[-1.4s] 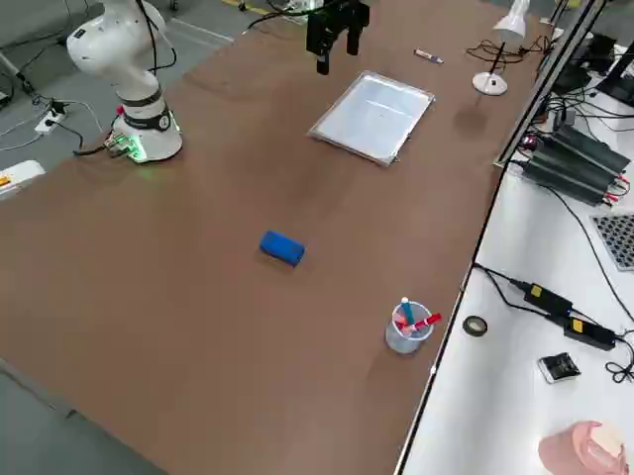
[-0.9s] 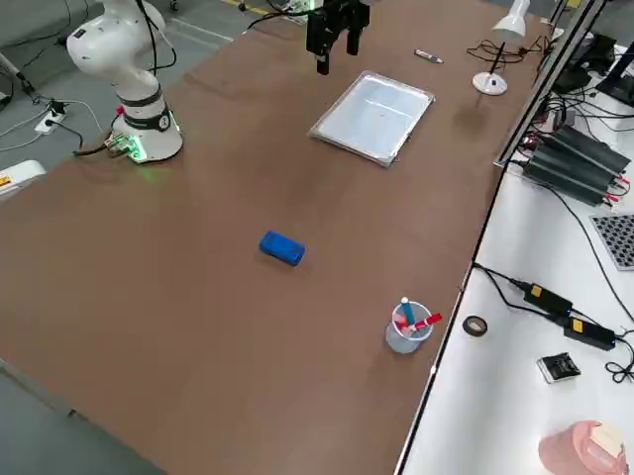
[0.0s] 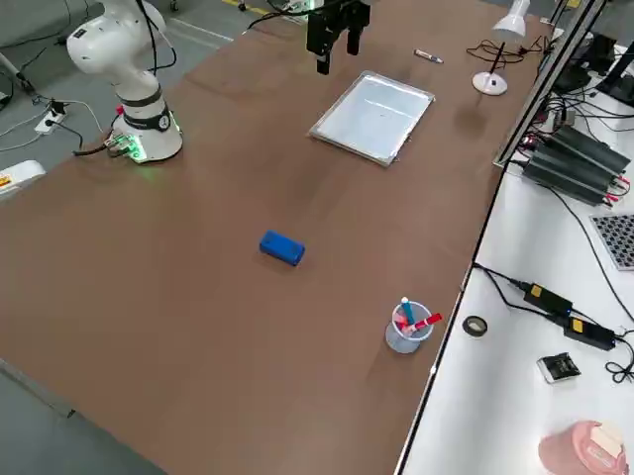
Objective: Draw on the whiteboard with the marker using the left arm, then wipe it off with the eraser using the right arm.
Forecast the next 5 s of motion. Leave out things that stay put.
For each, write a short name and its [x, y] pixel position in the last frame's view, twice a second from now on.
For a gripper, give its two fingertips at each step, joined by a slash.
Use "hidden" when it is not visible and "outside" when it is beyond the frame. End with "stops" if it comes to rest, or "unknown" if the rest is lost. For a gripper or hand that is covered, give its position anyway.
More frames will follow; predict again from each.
white marker: [429, 56] [429, 56] [429, 56] [429, 56] [429, 56] [429, 56] [429, 56] [429, 56] [430, 54] [428, 53] [415, 55]
robot's left gripper: outside [440, 10]/[447, 2] [433, 33]/[439, 25] [429, 46]/[435, 39] [429, 50]/[434, 44] [426, 53]/[431, 47] [424, 56]/[429, 51] [423, 58]/[427, 54] [424, 57]/[426, 55] [426, 52]/[428, 50] [418, 46]/[418, 45]

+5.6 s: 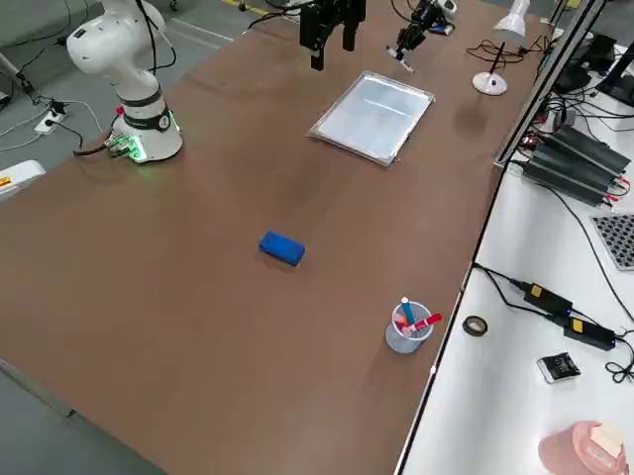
white marker: [399, 58] [389, 70] [382, 82] [374, 94] [369, 101] [369, 102] [369, 103] stops
robot's left gripper: [399, 59]/[397, 59] [390, 69]/[387, 68] [378, 84]/[374, 83] [375, 91]/[371, 89] [374, 99]/[370, 97] [374, 101]/[370, 99] [374, 98]/[370, 96] [372, 100]/[368, 98] stops

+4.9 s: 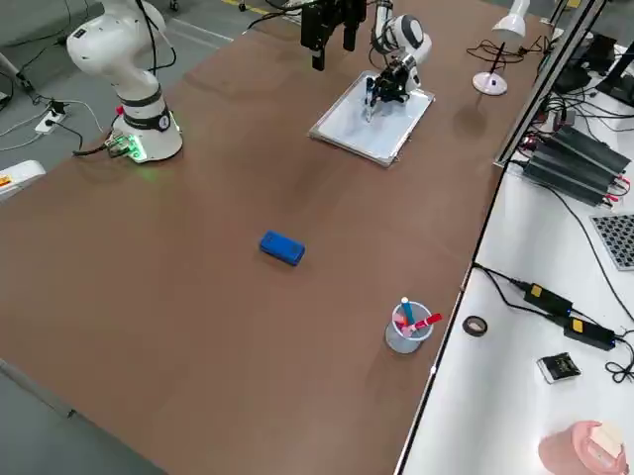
white marker: [369, 108] [370, 108] [372, 107] [374, 107] [376, 105] [380, 102] [394, 91] [407, 81] [420, 70] [434, 61] [441, 55]
robot's left gripper: [373, 104]/[369, 102] [377, 104]/[373, 102] [380, 103]/[376, 102] [377, 101]/[373, 99] [377, 99]/[373, 97] [383, 99]/[379, 98] [388, 97]/[384, 95] [405, 85]/[401, 83] [426, 69]/[422, 68] [436, 59]/[434, 58] [441, 55]/[441, 53]
robot's right gripper: [319, 68]/[347, 51] [319, 69]/[347, 51] [319, 68]/[347, 51] [319, 68]/[347, 51] [318, 69]/[346, 52] [318, 70]/[346, 52] [318, 69]/[346, 52] [316, 81]/[340, 62] [297, 119]/[314, 95] [294, 179]/[306, 151] [292, 219]/[304, 191]

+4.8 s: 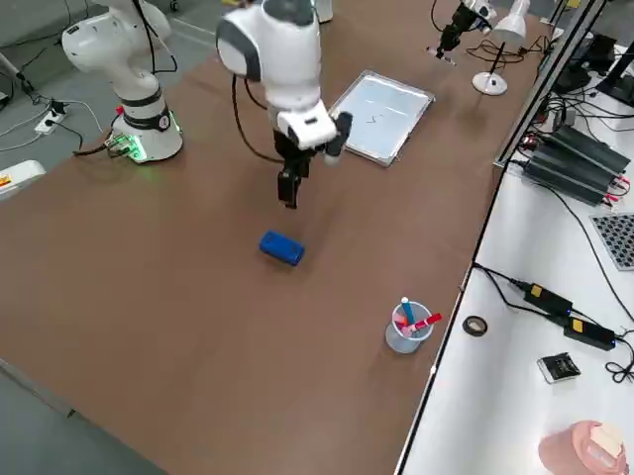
robot's left gripper: [438, 56]/[438, 54] [442, 52]/[442, 51] [436, 56]/[437, 54] [430, 54]/[431, 52] [427, 57]/[429, 55] [425, 59]/[428, 56] [424, 60]/[430, 53] [435, 54]/[443, 44] [458, 22]/[466, 10] outside outside
robot's right gripper: [292, 206]/[304, 178] [289, 236]/[301, 209] [281, 248]/[291, 223] [279, 253]/[289, 228] [278, 256]/[288, 232] [278, 257]/[288, 234] [278, 260]/[288, 236] stops

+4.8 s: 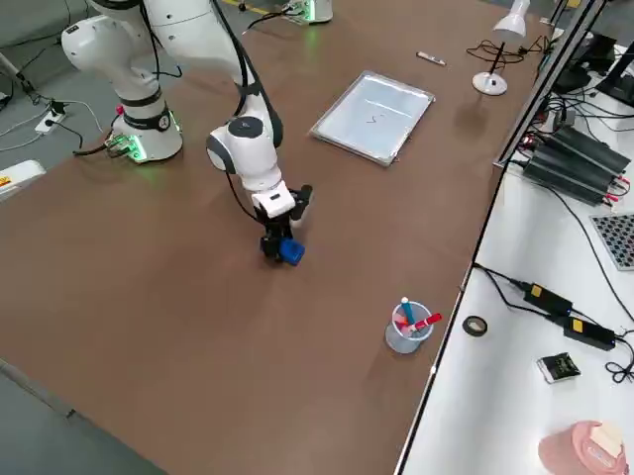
blue eraser: [282, 248] [284, 248] [286, 248] [293, 242] [322, 211] [352, 180] [373, 146] [375, 130] [372, 121] [370, 123] [367, 125]
robot's right gripper: [280, 260]/[289, 239] [282, 259]/[289, 244] [283, 259]/[289, 245] [291, 253]/[299, 239] [319, 227]/[328, 214] [351, 189]/[360, 177] [373, 153]/[382, 142] [378, 128]/[387, 118] [368, 129]/[377, 121] stops

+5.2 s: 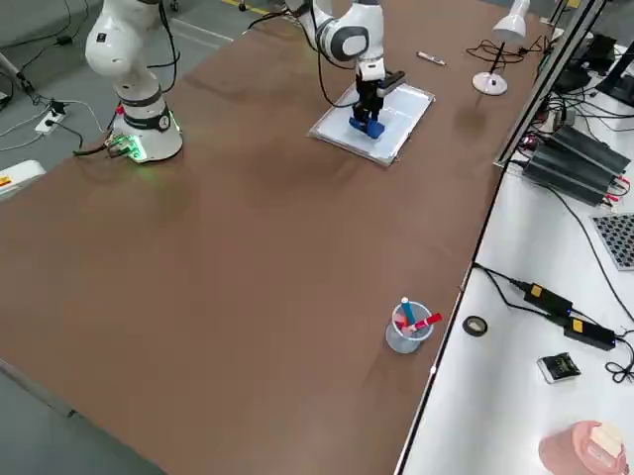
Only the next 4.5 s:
blue eraser: [367, 126] [364, 125] [362, 124] [365, 122] [370, 119] [373, 117] [376, 117] [374, 119] [368, 122] [363, 124]
robot's right gripper: [366, 131]/[375, 124] [365, 128]/[374, 122] [362, 128]/[370, 122] [363, 128]/[372, 122] [369, 125]/[378, 119] [373, 119]/[382, 114] [375, 119]/[384, 114] [376, 121]/[385, 115] [372, 113]/[381, 108] [360, 128]/[368, 123]

